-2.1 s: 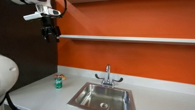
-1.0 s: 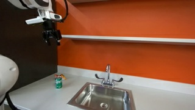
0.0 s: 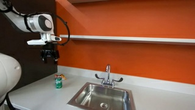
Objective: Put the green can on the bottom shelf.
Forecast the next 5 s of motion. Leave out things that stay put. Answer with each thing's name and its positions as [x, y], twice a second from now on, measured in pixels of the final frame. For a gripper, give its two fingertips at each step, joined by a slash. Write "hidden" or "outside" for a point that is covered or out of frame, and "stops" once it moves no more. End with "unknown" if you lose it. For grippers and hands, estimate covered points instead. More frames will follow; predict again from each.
gripper: [56, 64]/[46, 64] [53, 71]/[43, 70] [52, 77]/[42, 76] [52, 82]/[43, 81] [53, 85]/[44, 84] [53, 84]/[45, 83] [56, 83]/[48, 81] [59, 81]/[52, 79] [60, 81]/[52, 79] [61, 81]/[54, 79] [62, 82]/[55, 80]

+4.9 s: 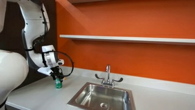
green soda can: [59, 82] [59, 83] [59, 83] [59, 82] [59, 79] [57, 72] [55, 65] [55, 54] [55, 41] [57, 30] [61, 23]
gripper: [62, 82]/[55, 80] [62, 82]/[55, 80] [62, 82]/[57, 81] [62, 82]/[58, 81] [63, 79]/[58, 77] [60, 72]/[56, 71] [59, 64]/[54, 63] [58, 53]/[54, 53] [59, 40]/[54, 40] [61, 28]/[56, 29] [64, 21]/[59, 22]

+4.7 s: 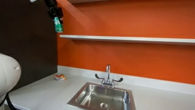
green soda can: [58, 25] [62, 22] [67, 23] [70, 25] [73, 26] [75, 28] [78, 29] [79, 30] stops
gripper: [62, 24]/[57, 24] [66, 20]/[61, 21] [70, 21]/[65, 22] [73, 24]/[68, 24] [76, 25]/[72, 25] [79, 27]/[74, 28] [81, 28]/[77, 29] [82, 29]/[78, 30] stops

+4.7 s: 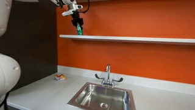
gripper: [82, 29]/[78, 30] [83, 29]/[77, 30] [83, 29]/[77, 30] [84, 28]/[78, 29] [82, 28]/[76, 29] [79, 26]/[72, 27] [74, 24]/[67, 25] [67, 25]/[60, 26] [62, 28]/[54, 29] [58, 33]/[51, 34] [54, 37]/[46, 38]

